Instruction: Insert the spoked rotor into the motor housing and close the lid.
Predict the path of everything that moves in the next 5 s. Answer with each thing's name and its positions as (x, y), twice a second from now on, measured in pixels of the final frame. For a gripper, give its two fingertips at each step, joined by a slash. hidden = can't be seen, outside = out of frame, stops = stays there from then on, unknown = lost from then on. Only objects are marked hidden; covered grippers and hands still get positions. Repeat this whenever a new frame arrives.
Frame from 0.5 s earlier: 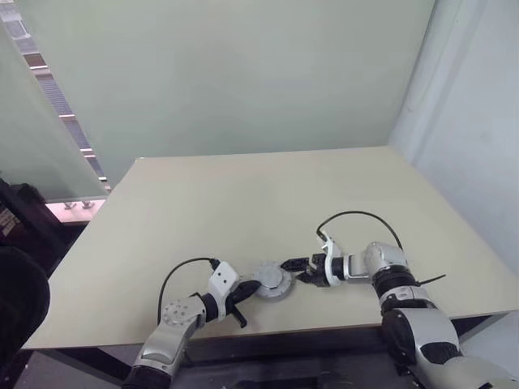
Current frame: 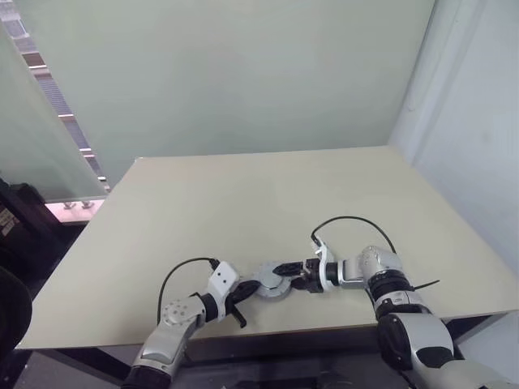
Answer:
round gray motor housing: (272, 280) (269, 279) (267, 279) (262, 277) (256, 266) (251, 254) stops
left gripper: (260, 283)/(242, 280) (257, 283)/(238, 276) (253, 282)/(234, 273) (248, 269)/(226, 260) (245, 260)/(231, 257) (241, 250)/(236, 254) (241, 247)/(237, 253) (240, 247)/(238, 254) (248, 249)/(243, 255) (246, 244)/(241, 252) (244, 242)/(241, 250)
right gripper: (272, 271)/(288, 283) (274, 270)/(286, 280) (276, 269)/(283, 277) (273, 268)/(278, 275) (269, 260)/(273, 267) (264, 251)/(268, 259) stops

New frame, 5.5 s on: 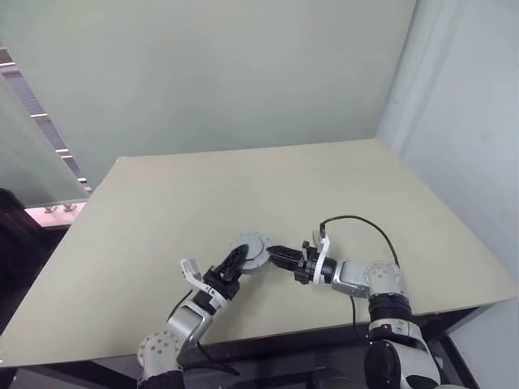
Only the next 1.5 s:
round gray motor housing: (251, 253) (244, 249) (209, 245) (194, 245)
left gripper: (247, 245)/(244, 252) (241, 242)/(238, 249) (211, 239)/(204, 243) (196, 236)/(188, 242)
right gripper: (267, 248)/(269, 256) (268, 244)/(271, 249) (270, 247)/(262, 264) (273, 250)/(256, 276)

